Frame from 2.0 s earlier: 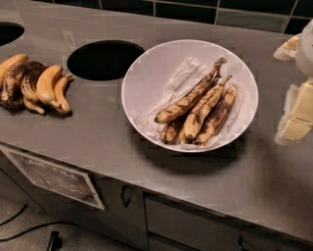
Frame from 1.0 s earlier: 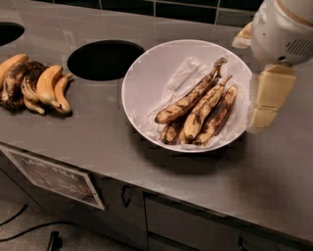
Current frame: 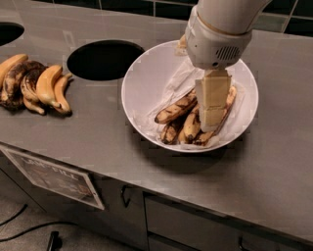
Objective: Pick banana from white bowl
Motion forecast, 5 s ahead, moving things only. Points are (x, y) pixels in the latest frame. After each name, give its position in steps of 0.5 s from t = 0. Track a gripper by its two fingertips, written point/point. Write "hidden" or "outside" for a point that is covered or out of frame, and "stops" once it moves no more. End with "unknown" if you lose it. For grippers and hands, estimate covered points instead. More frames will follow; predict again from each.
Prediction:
robot gripper: (177, 52)/(207, 130) (175, 52)/(202, 124) (172, 59)/(194, 115) (171, 66)/(190, 112) (171, 73)/(185, 110) (170, 75)/(183, 111) (168, 78)/(180, 113) (168, 81)/(179, 114) (172, 82)/(180, 115) (173, 83)/(180, 115) (171, 84)/(177, 116)

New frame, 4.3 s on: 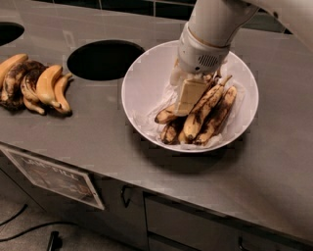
brown-spotted banana: (191, 97) (191, 97) (191, 97) (190, 97) (190, 97) (189, 97) (186, 97) (184, 96) (183, 96) (187, 92) (184, 87)
robot gripper: (174, 83)/(180, 115) (172, 84)/(178, 116) (170, 85)/(175, 116) (169, 88)/(174, 119) (170, 91)/(175, 122) (170, 93)/(175, 121) (170, 96)/(174, 117) (170, 97)/(173, 113) (170, 98)/(173, 112) (171, 89)/(175, 104) (168, 81)/(172, 97)

